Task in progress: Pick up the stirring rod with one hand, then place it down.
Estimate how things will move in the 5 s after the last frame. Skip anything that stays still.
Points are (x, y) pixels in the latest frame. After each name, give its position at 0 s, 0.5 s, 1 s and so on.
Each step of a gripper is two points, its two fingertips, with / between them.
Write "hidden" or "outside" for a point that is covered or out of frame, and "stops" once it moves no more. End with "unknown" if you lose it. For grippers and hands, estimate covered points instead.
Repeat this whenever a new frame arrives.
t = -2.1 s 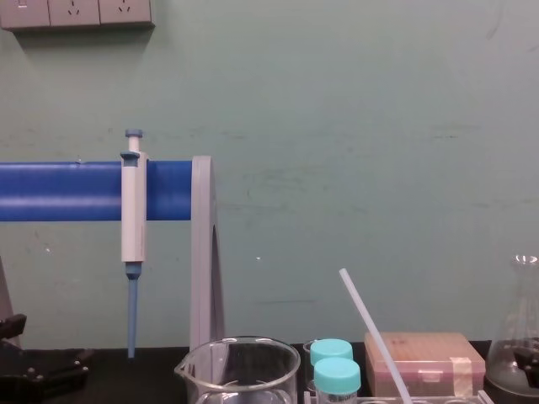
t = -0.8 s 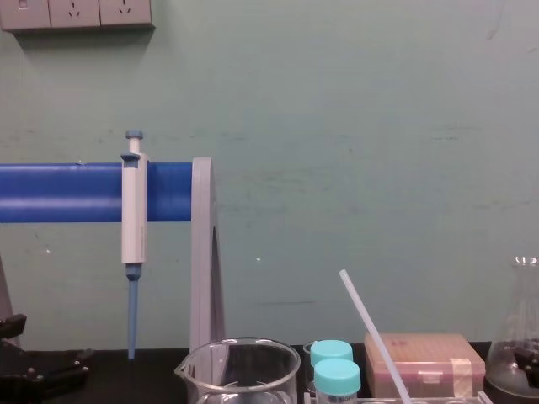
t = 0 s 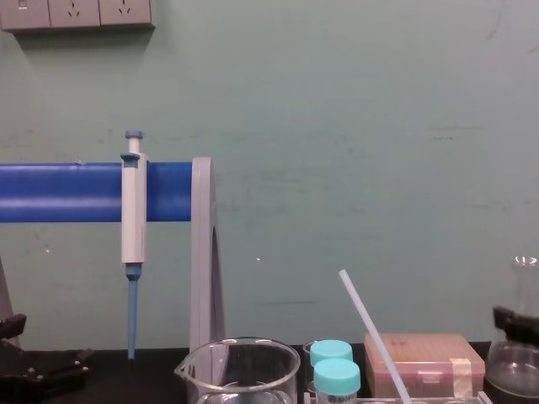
white plastic stirring rod: (393, 372) (393, 372) (393, 372) (393, 372) (393, 372) (397, 372) (401, 373) (403, 361) (400, 335) (422, 288) (443, 242)
right black gripper: (496, 316)/(537, 303) (417, 301)/(464, 290) (339, 285)/(390, 276) (332, 311)/(385, 299) (337, 315)/(390, 302) (348, 312)/(384, 304) (359, 310)/(377, 306) (364, 297)/(378, 295) (366, 268)/(381, 266) (390, 221)/(404, 219) (413, 175)/(427, 171)

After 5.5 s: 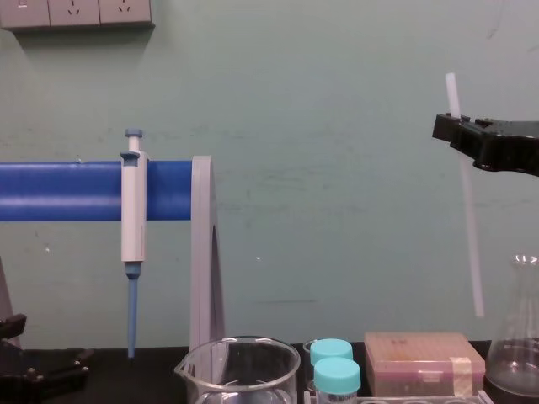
white plastic stirring rod: (465, 195) (465, 199) (467, 205) (472, 212) (477, 215) (481, 218) (478, 224) (463, 232) (411, 248) (402, 278) (402, 296)
right black gripper: (436, 128)/(451, 124) (436, 132)/(450, 128) (438, 138)/(452, 134) (444, 144)/(457, 140) (447, 147)/(461, 143) (451, 150)/(464, 146) (448, 157)/(461, 153) (434, 164)/(448, 160) (383, 181)/(397, 177) (372, 210)/(386, 206) (371, 229)/(385, 226)

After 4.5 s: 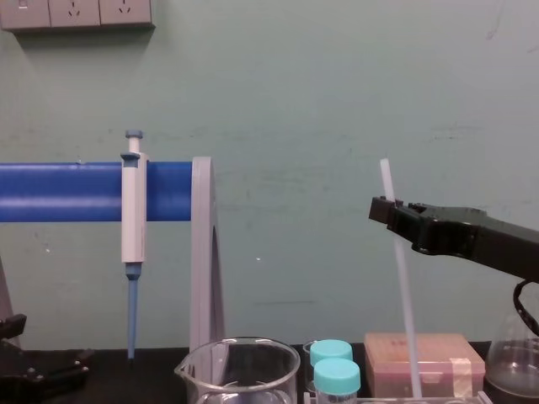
white plastic stirring rod: (402, 278) (402, 296) (403, 316) (409, 335) (412, 339) (414, 348) (406, 358) (398, 367) (395, 371) stops
right black gripper: (372, 210)/(386, 206) (371, 229)/(385, 226) (372, 250)/(386, 246) (380, 269)/(393, 265) (384, 272)/(399, 268) (388, 281)/(404, 276) (381, 284)/(405, 276) (375, 287)/(406, 277) (407, 292)/(446, 282) (466, 299)/(512, 290) (490, 307)/(537, 298)

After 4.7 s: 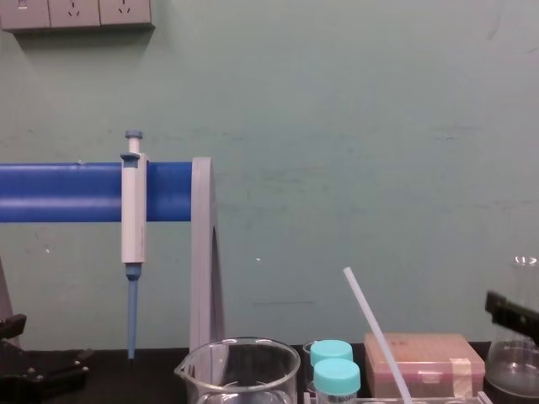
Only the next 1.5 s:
right black gripper: (489, 302)/(537, 294) (491, 310)/(537, 301) (493, 315)/(537, 307) (493, 315)/(537, 306)

